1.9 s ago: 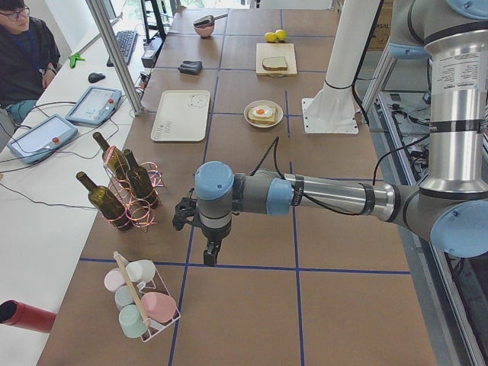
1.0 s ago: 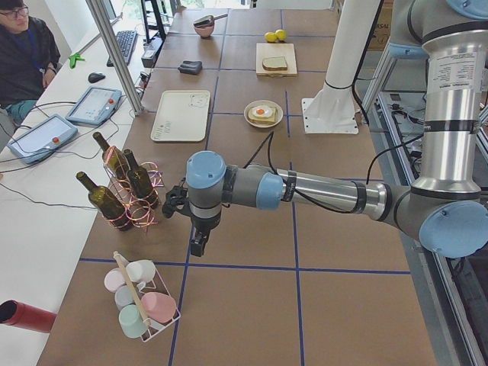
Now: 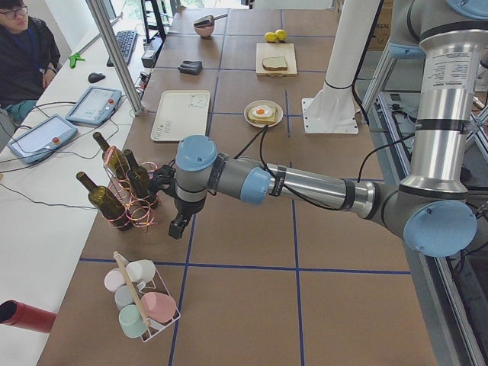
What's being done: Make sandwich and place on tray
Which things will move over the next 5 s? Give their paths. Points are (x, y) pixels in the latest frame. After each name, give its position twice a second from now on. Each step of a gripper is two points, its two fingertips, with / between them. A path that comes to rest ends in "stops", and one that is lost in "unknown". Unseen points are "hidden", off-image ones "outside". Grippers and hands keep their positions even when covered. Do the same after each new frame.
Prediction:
robot's right gripper: (252, 10)/(249, 7) (253, 29)/(250, 26) (266, 50)/(263, 46) (272, 59)/(269, 54) (273, 60)/(271, 57) (275, 62)/(273, 58) (275, 61)/(274, 60) (275, 61)/(275, 60) (277, 60)/(277, 60) (278, 57)/(278, 57) (276, 52)/(276, 51)

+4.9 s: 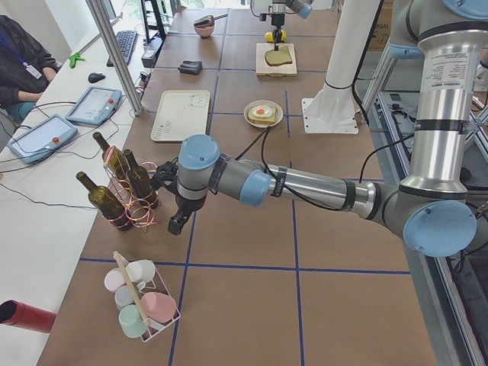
plain bread slice: (278, 56) (269, 63) (267, 79) (266, 97) (264, 104) (263, 107) (264, 108) (264, 108) (264, 108) (264, 108) hidden
robot's left gripper: (178, 231)/(195, 209) (178, 230)/(195, 208) (178, 230)/(195, 208) (178, 230)/(194, 208) (178, 230)/(194, 208) (178, 230)/(194, 208) (178, 231)/(194, 209) (178, 230)/(194, 209) (178, 225)/(195, 204) (188, 196)/(202, 176) (213, 164)/(222, 145)
robot's right gripper: (277, 51)/(277, 51) (269, 57)/(269, 57) (263, 74)/(263, 73) (266, 91)/(266, 91) (265, 98)/(265, 98) (264, 101)/(264, 101) (264, 102)/(264, 101) (264, 100)/(264, 96) (254, 93)/(253, 86) (240, 71)/(236, 63) (238, 42)/(233, 36)

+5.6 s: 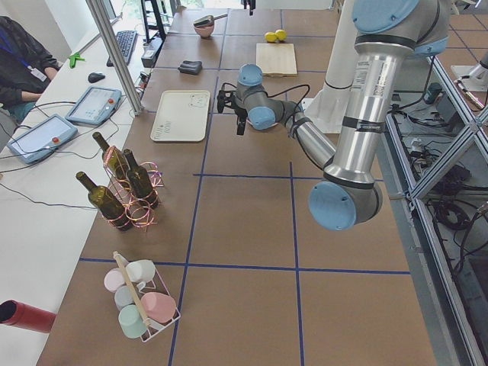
plain bread slice: hidden hidden (264, 108) (264, 108) (264, 108) (264, 108) (264, 108) (265, 107) (261, 102) (248, 97) (229, 95)
round white plate: hidden hidden (263, 114) (263, 114) (263, 114) (263, 114) (264, 113) (264, 112) (261, 108) (247, 102) (229, 100)
bread slice with fried egg: hidden hidden (262, 114) (262, 114) (262, 114) (262, 114) (263, 113) (263, 112) (260, 108) (247, 102) (228, 100)
robot's left gripper: (241, 131)/(242, 114) (259, 124)/(257, 108) (260, 133)/(257, 118) (263, 134)/(260, 122) (265, 132)/(264, 123) (266, 130)/(265, 124) (268, 129)/(267, 125) (268, 126)/(268, 125) (267, 121)/(267, 120) (253, 116)/(253, 116) (231, 113)/(231, 112)

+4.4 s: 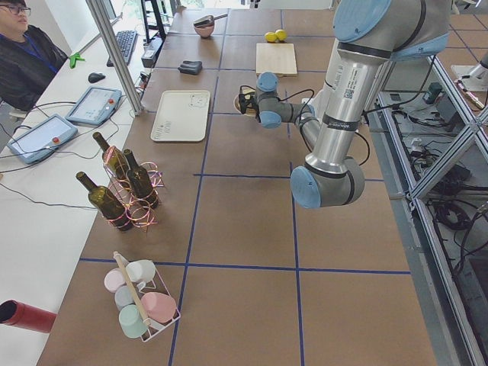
plain bread slice: (253, 98) (234, 95) (214, 95) (194, 99) (182, 103) stops
round white plate: (252, 103) (234, 101) (214, 100) (194, 104) (182, 109) (181, 114) stops
bread slice with fried egg: (252, 103) (233, 101) (214, 100) (193, 104) (181, 109) (180, 114) stops
robot's left gripper: (259, 118)/(258, 117) (237, 114)/(237, 113) (213, 112)/(213, 112) (193, 111)/(193, 111) (185, 120)/(185, 119) (184, 124)/(184, 123) (183, 126)/(183, 112) (185, 121)/(187, 105) (194, 134)/(200, 117) (195, 159)/(204, 142) (189, 203)/(203, 184)

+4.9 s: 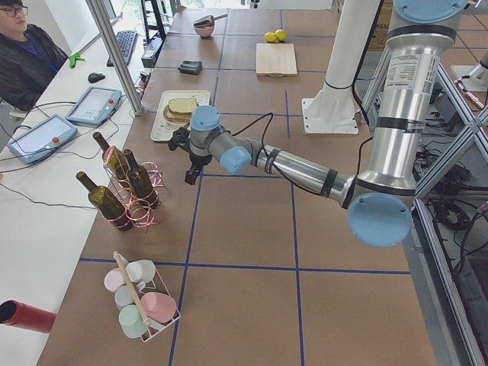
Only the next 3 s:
robot's left gripper: (191, 195)/(204, 177) (196, 234)/(207, 212) (219, 258)/(227, 232) (222, 269)/(231, 242) (222, 267)/(231, 240) stops

